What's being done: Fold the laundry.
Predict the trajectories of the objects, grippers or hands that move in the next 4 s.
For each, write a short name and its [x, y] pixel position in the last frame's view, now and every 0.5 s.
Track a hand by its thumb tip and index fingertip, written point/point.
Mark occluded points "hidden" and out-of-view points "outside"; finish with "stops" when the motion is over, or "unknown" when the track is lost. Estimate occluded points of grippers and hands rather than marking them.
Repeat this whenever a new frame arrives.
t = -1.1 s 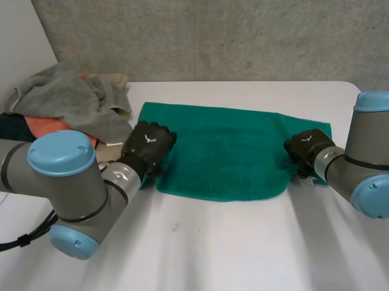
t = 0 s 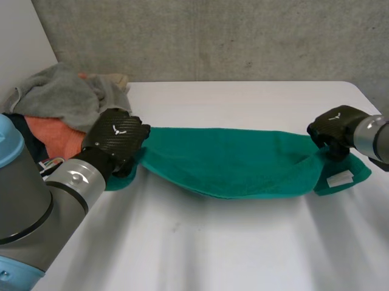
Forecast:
green towel: [236, 162] [225, 159] [224, 158] [224, 155] [219, 153] [216, 122] [228, 145] [216, 56] [226, 131]
left black-gloved robot hand: [135, 159]/[145, 142] [136, 162]/[146, 143] [134, 158]/[144, 139] [132, 157]/[142, 138] [132, 158]/[142, 139] [106, 92]/[114, 74] [122, 127]/[130, 110] [101, 68]/[108, 50] [120, 156]/[128, 140]
right black-gloved robot hand: [327, 155]/[318, 144] [304, 156]/[291, 117] [281, 184]/[275, 150] [271, 164]/[270, 141] [283, 157]/[281, 141] [317, 107]/[312, 95] [323, 148]/[314, 136] [330, 74]/[323, 58] [329, 151]/[321, 140]

